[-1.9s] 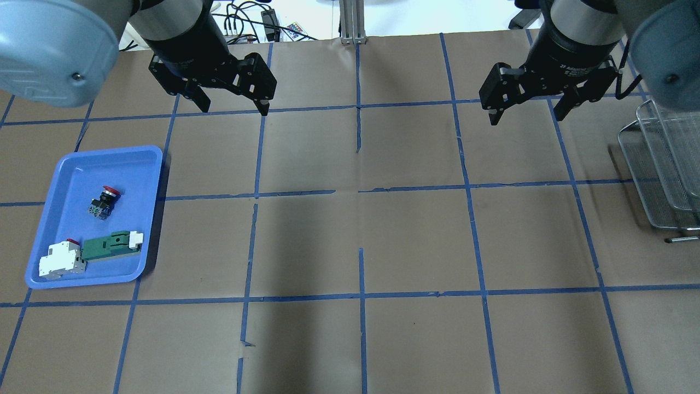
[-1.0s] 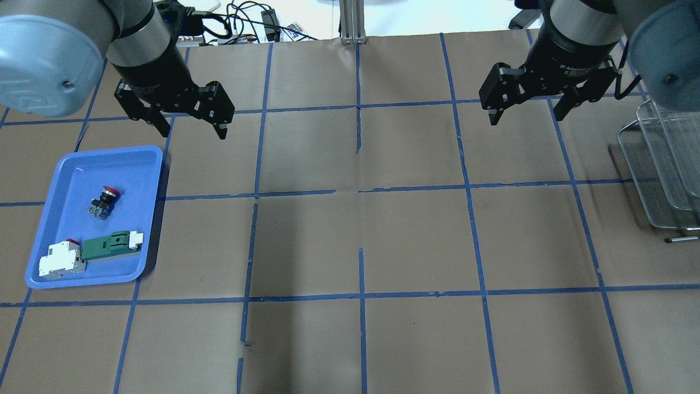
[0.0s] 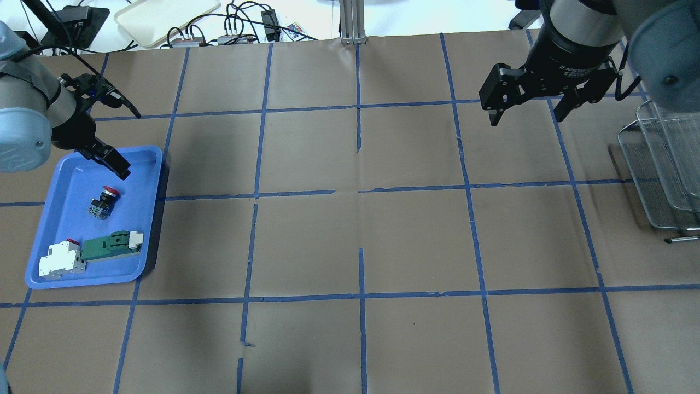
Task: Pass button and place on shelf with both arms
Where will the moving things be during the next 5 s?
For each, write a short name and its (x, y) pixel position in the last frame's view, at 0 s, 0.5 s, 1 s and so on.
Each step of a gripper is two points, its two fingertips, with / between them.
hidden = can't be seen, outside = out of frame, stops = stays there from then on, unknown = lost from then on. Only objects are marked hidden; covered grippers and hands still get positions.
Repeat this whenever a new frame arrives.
red-capped push button: (104, 202) (104, 202) (104, 202) (108, 198) (136, 164) (172, 132) (257, 116) (339, 105) (395, 100) (434, 95) (446, 93)
robot's left gripper: (94, 158)/(127, 176) (80, 182)/(105, 205) (88, 193)/(111, 215) (99, 198)/(111, 210) (105, 174)/(115, 185) (167, 124)/(172, 140) (258, 101)/(260, 118) (337, 98)/(340, 117) (397, 91)/(400, 112) (435, 86)/(437, 110) (448, 85)/(449, 109)
robot's right gripper: (496, 121)/(555, 117) (496, 120)/(555, 117) (495, 120)/(555, 117) (496, 120)/(555, 117) (496, 118)/(556, 114) (467, 109)/(524, 107) (463, 117)/(507, 99) (492, 120)/(512, 87) (493, 126)/(494, 80) (490, 126)/(489, 78) (482, 113)/(485, 65)

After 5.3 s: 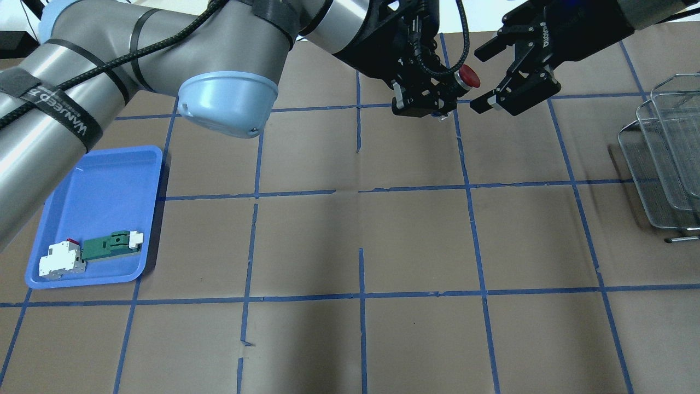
red-capped push button: (453, 92) (454, 90) (455, 90) (455, 90) (455, 90) (455, 90) (455, 90) (478, 92) (556, 98) (680, 105) hidden
robot's left gripper: (451, 83)/(452, 107) (453, 81)/(454, 106) (454, 80)/(455, 106) (455, 80)/(456, 106) (455, 80)/(456, 106) (455, 81)/(456, 107) (460, 63)/(461, 112) (427, 50)/(431, 105) (351, 61)/(366, 107) (273, 55)/(300, 94) (219, 80)/(258, 112)
robot's right gripper: (473, 107)/(477, 59) (469, 101)/(474, 52) (467, 101)/(473, 55) (462, 100)/(469, 54) (461, 100)/(467, 57) (458, 92)/(461, 71) (458, 93)/(462, 72) (463, 93)/(467, 72) (566, 98)/(569, 79) outside outside

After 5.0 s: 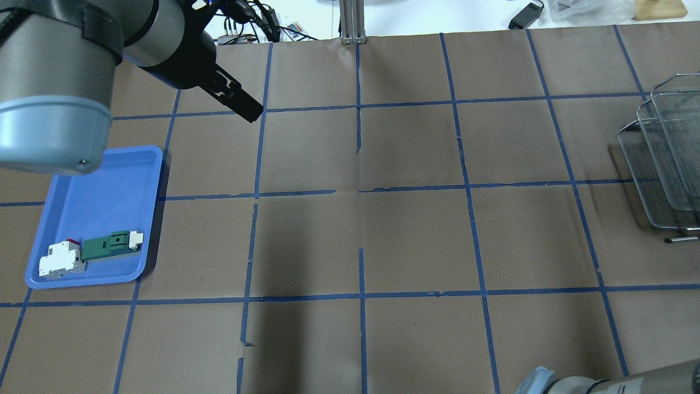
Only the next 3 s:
robot's left gripper: (219, 80)/(258, 112) (189, 105)/(240, 118) (180, 123)/(235, 127) (178, 146)/(234, 151) (179, 164)/(234, 168) (180, 162)/(235, 165) (182, 157)/(238, 156)
robot's right gripper: outside outside outside outside (599, 102)/(642, 63) (478, 101)/(535, 83) (491, 109)/(554, 103)

